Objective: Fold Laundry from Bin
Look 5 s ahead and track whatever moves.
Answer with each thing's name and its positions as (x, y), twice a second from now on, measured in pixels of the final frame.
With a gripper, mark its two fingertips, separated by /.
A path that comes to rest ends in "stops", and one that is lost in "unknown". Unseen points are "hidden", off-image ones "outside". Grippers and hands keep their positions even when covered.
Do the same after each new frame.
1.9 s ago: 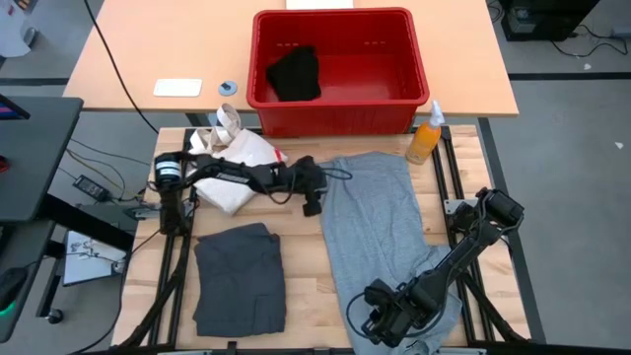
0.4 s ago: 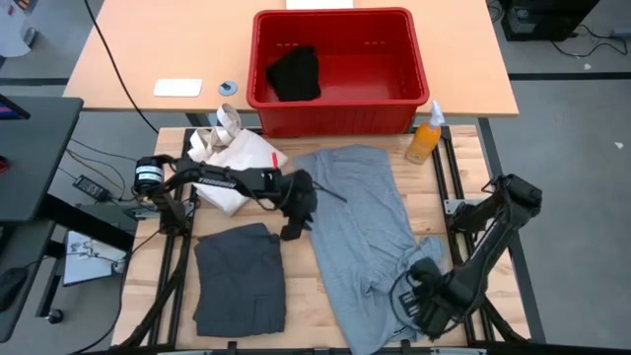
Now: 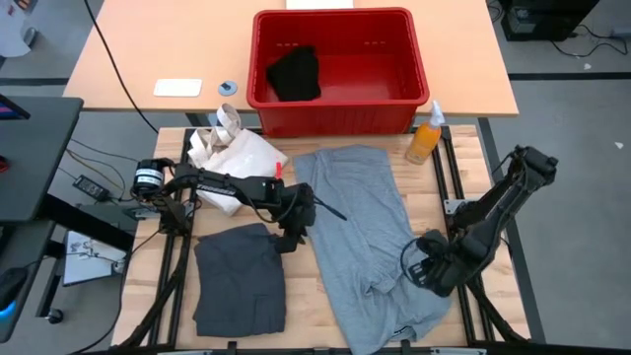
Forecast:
light gray t-shirt: (367, 248) (367, 248) (367, 248) (367, 248) (360, 247) (351, 247) stops
robot's left gripper: (306, 235)/(305, 243) (301, 234)/(299, 241) (302, 221)/(301, 228) (301, 220)/(300, 227) (300, 220)/(300, 227) (307, 214)/(307, 221) (312, 220)/(312, 227) (325, 212)/(326, 219) (360, 197)/(362, 204) (381, 160)/(385, 167) (381, 162)/(388, 173)
robot's right gripper: (429, 273)/(437, 270) (432, 262)/(444, 254) (426, 259)/(436, 251) (434, 260)/(435, 259) (412, 275)/(413, 275) (365, 314)/(365, 314) (355, 331)/(359, 327) (390, 310)/(397, 307) (403, 284)/(410, 282) (411, 255)/(419, 254) (414, 245)/(421, 243)

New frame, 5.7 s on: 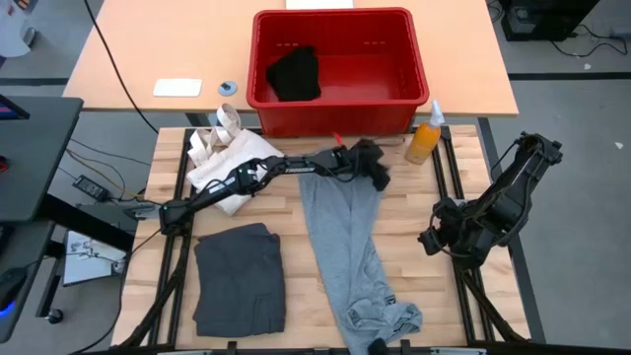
light gray t-shirt: (348, 247) (369, 242) stops
robot's left gripper: (387, 167)/(387, 168) (402, 139)/(403, 139) (389, 146)/(390, 147) (374, 144)/(374, 144) (361, 147)/(362, 147) (357, 140)/(363, 146) (354, 136)/(362, 146) (368, 217)/(370, 225) (373, 259)/(375, 267) (374, 279)/(374, 292) (373, 279)/(372, 291)
robot's right gripper: (419, 240)/(425, 238) (428, 238)/(434, 235) (432, 237)/(438, 233) (431, 237)/(437, 234) (430, 236)/(436, 232) (429, 233)/(435, 229) (435, 235)/(440, 230) (433, 234)/(437, 227) (419, 245)/(420, 240) (408, 254)/(411, 252) (405, 252)/(408, 250)

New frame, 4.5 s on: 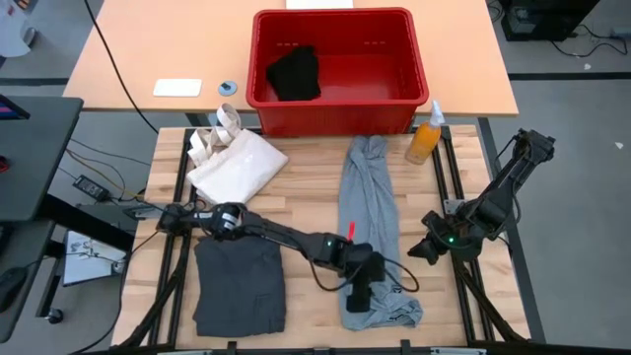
robot's left gripper: (374, 279)/(374, 292) (373, 279)/(372, 291) (365, 282)/(365, 282) (353, 297)/(353, 297) (343, 323)/(343, 323) (351, 298)/(355, 302) (345, 282)/(348, 298) (343, 291)/(344, 299) (362, 331)/(362, 332) (348, 315)/(351, 318) (342, 304)/(352, 321)

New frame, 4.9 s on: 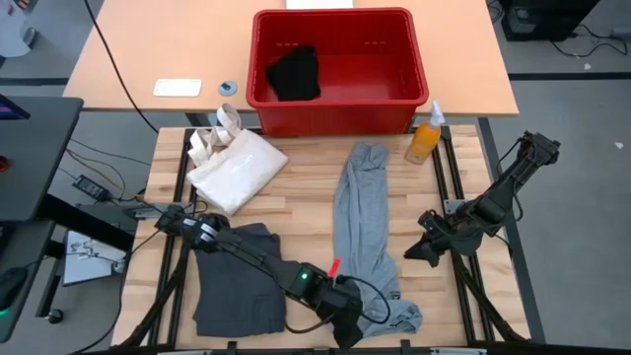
robot's left gripper: (342, 315)/(351, 330) (349, 244)/(356, 257) (350, 176)/(355, 185) (359, 148)/(363, 158) (362, 158)/(363, 168) (358, 163)/(358, 172) (362, 160)/(362, 160) (365, 137)/(366, 137) (357, 130)/(358, 130) (357, 131)/(363, 135) (361, 137)/(370, 147)
robot's right gripper: (404, 258)/(406, 254) (402, 262)/(402, 257) (396, 269)/(397, 263) (381, 250)/(384, 245) (377, 243)/(381, 240) (377, 251)/(381, 248) (375, 253)/(379, 250) (374, 256)/(378, 253) (373, 256)/(376, 253) (373, 256)/(376, 254) (388, 255)/(390, 253)

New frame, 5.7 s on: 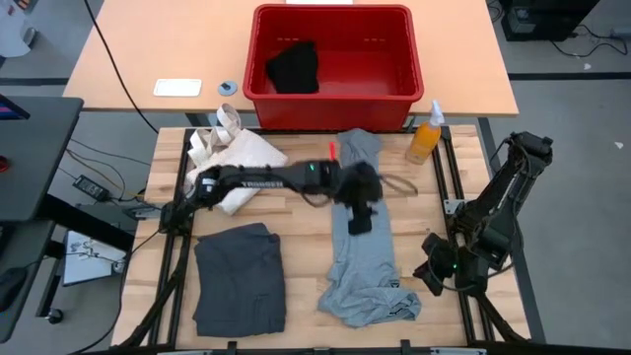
light gray t-shirt: (363, 237) (363, 237) (363, 237) (366, 248) (369, 256) stops
robot's left gripper: (376, 201)/(377, 212) (344, 242)/(345, 251) (356, 256)/(357, 264) (367, 219)/(371, 227) (371, 187)/(375, 193) (387, 164)/(392, 169) (379, 160)/(385, 163) (379, 149)/(385, 150) (392, 155)/(396, 161) (373, 203)/(374, 211) (361, 233)/(362, 241)
robot's right gripper: (414, 276)/(415, 272) (413, 281)/(415, 278) (414, 288)/(415, 283) (401, 315)/(401, 309) (408, 338)/(408, 332) (409, 336)/(410, 331) (406, 331)/(407, 326) (405, 331)/(406, 327) (413, 327)/(414, 323) (423, 261)/(425, 257) (413, 233)/(415, 229)

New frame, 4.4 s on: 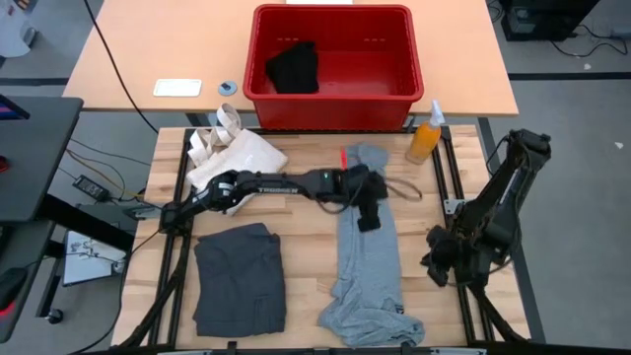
robot's left gripper: (378, 195)/(379, 203) (361, 221)/(363, 229) (363, 252)/(363, 260) (370, 257)/(370, 264) (370, 266)/(372, 273) (367, 275)/(369, 281) (365, 276)/(367, 283) (367, 271)/(369, 278) (370, 270)/(372, 276) (364, 250)/(367, 257) (353, 241)/(354, 248)
robot's right gripper: (422, 265)/(423, 261) (415, 240)/(417, 237) (396, 214)/(399, 210) (381, 179)/(385, 177) (376, 167)/(380, 165) (376, 157)/(380, 155) (384, 137)/(388, 134) (396, 158)/(399, 155) (373, 158)/(375, 155) (372, 153)/(374, 150) (391, 190)/(393, 187)

